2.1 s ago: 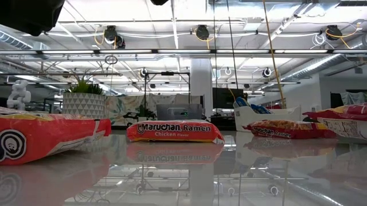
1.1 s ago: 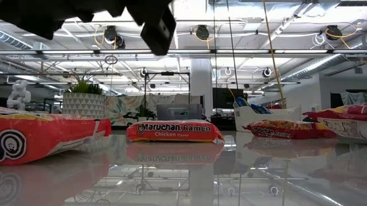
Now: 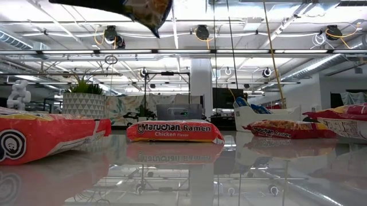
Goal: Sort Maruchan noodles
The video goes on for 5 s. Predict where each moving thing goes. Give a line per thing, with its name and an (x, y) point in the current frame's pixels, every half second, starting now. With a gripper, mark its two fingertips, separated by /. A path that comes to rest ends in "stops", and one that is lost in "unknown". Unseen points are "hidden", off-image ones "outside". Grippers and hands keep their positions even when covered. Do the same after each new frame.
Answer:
blue soy sauce ramen packet: (142, 1) (131, 6) (132, 8) (133, 11) (131, 14) (133, 17) (136, 21) (138, 23) (147, 19) (187, 16) (209, 29)
robot's left gripper: (125, 7)/(123, 8) (115, 18)/(112, 21) (116, 22)/(114, 25) (116, 28)/(114, 32) (114, 31)/(111, 34) (113, 33)/(109, 36) (112, 33)/(109, 36) (112, 33)/(108, 36) (115, 34)/(104, 39) (99, 28)/(92, 33) (92, 33)/(83, 40)
robot's right gripper: outside outside outside outside outside outside (135, 13)/(150, 22) (135, 6)/(143, 12) outside (188, 1)/(196, 5) (203, 17)/(210, 19)

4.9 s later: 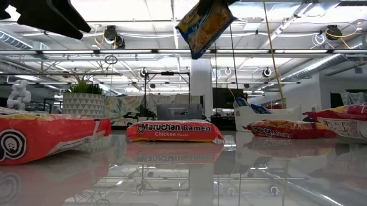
blue soy sauce ramen packet: (206, 24) (225, 44) (245, 57) (263, 69) (274, 85) (280, 98) (273, 96) (277, 98) (280, 106) (278, 109) (277, 110)
robot's left gripper: (92, 32)/(83, 38) (91, 35)/(82, 41) (90, 36)/(82, 40) (89, 38)/(81, 39) (93, 32)/(83, 29) (96, 26)/(86, 20) (100, 28)/(91, 24) (101, 29)/(93, 27) (100, 31)/(89, 28) (100, 32)/(90, 27) (99, 37)/(87, 32)
robot's right gripper: (202, 13)/(209, 15) (224, 34)/(231, 34) (239, 46)/(246, 45) (260, 57)/(266, 55) (284, 86)/(291, 82) (272, 90)/(278, 87) (266, 86)/(273, 84) (271, 86)/(277, 84) (264, 86)/(277, 82) (229, 51)/(246, 55) (191, 24)/(208, 41)

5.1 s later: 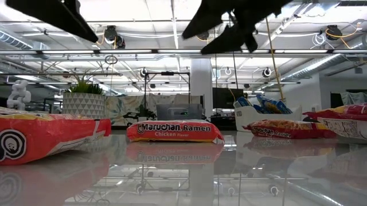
robot's left gripper: (98, 41)/(85, 35) (91, 52)/(66, 46) (91, 52)/(67, 44) (88, 53)/(68, 42) (87, 53)/(65, 41) (88, 52)/(67, 41) (89, 52)/(70, 40) (89, 52)/(71, 40) (89, 52)/(71, 40) stops
robot's right gripper: (187, 35)/(204, 50) (151, 31)/(169, 62) (177, 32)/(193, 55) (205, 73)/(216, 77) (218, 110)/(224, 107) (231, 143)/(236, 141) (219, 135)/(224, 135) (217, 136)/(222, 133) (223, 142)/(230, 139) stops

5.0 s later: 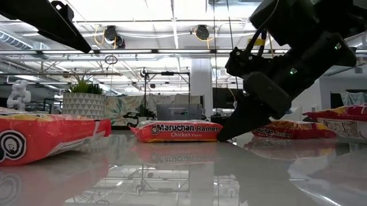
orange chicken ramen packet: (182, 131) (181, 130) (177, 110) (183, 107) (185, 103) (187, 100) (188, 99) (188, 96) (190, 73) (197, 29) (198, 4)
robot's left gripper: (91, 51)/(74, 40) (91, 51)/(74, 40) (92, 48)/(73, 37) (110, 58)/(86, 72) (138, 66)/(129, 83) (162, 58)/(156, 72) (175, 78)/(169, 85) (173, 82)/(168, 85) (173, 72)/(170, 74) (170, 20)/(167, 17) outside
robot's right gripper: (225, 142)/(228, 140) (225, 142)/(225, 142) (208, 91)/(208, 91) (206, 77)/(206, 77) (206, 71)/(206, 71) (206, 63)/(206, 63) (211, 60)/(211, 60) (207, 52)/(207, 52) (202, 38)/(202, 38) outside outside

